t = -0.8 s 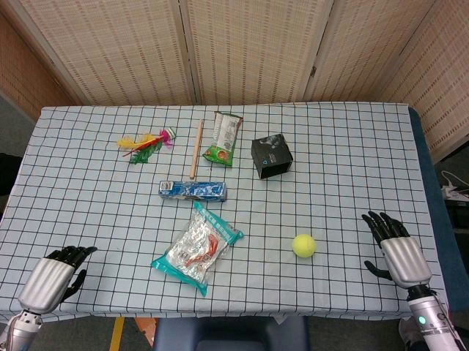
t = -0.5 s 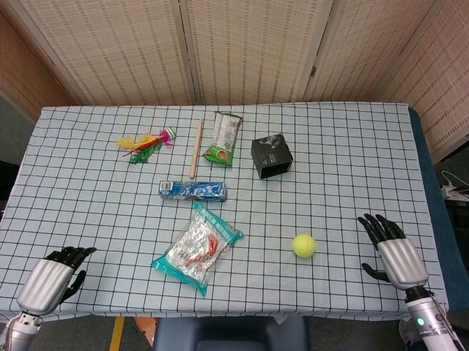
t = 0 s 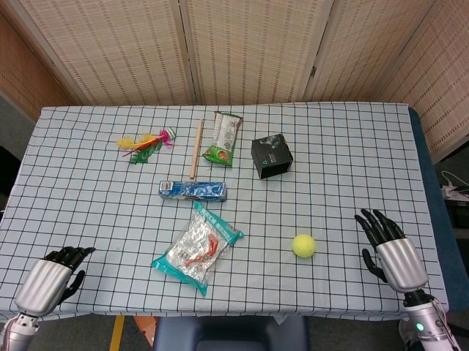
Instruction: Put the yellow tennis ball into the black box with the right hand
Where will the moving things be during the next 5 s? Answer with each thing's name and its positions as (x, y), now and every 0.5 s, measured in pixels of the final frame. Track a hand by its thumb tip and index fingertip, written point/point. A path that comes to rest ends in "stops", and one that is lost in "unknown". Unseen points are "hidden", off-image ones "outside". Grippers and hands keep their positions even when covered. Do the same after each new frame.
yellow tennis ball: (304, 246) (304, 246) (304, 246) (304, 246) (301, 244) (295, 238) (291, 232) (289, 226) (283, 217) (279, 214) (278, 211)
left robot hand: (83, 271)/(95, 249) (84, 272)/(96, 249) (86, 273)/(98, 250) (86, 273)/(98, 251) (86, 273)/(99, 251) (87, 273)/(99, 252) (87, 273)/(99, 252) (87, 274)/(100, 252) (88, 274)/(101, 252) (89, 274)/(102, 253) (91, 276)/(104, 254)
right robot hand: (364, 250)/(356, 216) (358, 268)/(353, 260) (336, 274)/(331, 269) (321, 276)/(317, 271) (315, 269)/(311, 265) (309, 264)/(305, 260) (300, 261)/(296, 257) (294, 253)/(290, 249) (293, 244)/(290, 240) (287, 242)/(284, 237) (278, 241)/(274, 237)

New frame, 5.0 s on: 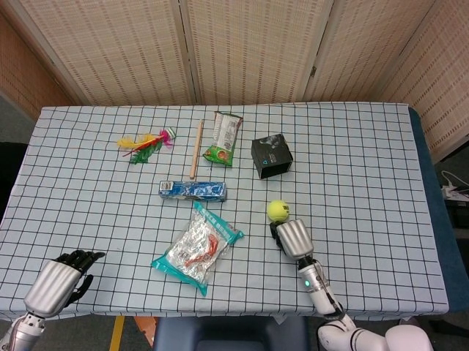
yellow tennis ball: (278, 211) (276, 198) (273, 188) (272, 182) (269, 178) (267, 172) (269, 164) (272, 162) stops
right robot hand: (278, 241)/(274, 237) (276, 226)/(273, 222) (277, 214)/(274, 210) (279, 206)/(275, 200) (278, 202)/(272, 192) (275, 198)/(267, 180) (273, 195)/(266, 172) (276, 193)/(269, 169) (279, 194)/(272, 171) (298, 203)/(291, 182) (345, 217)/(340, 193)

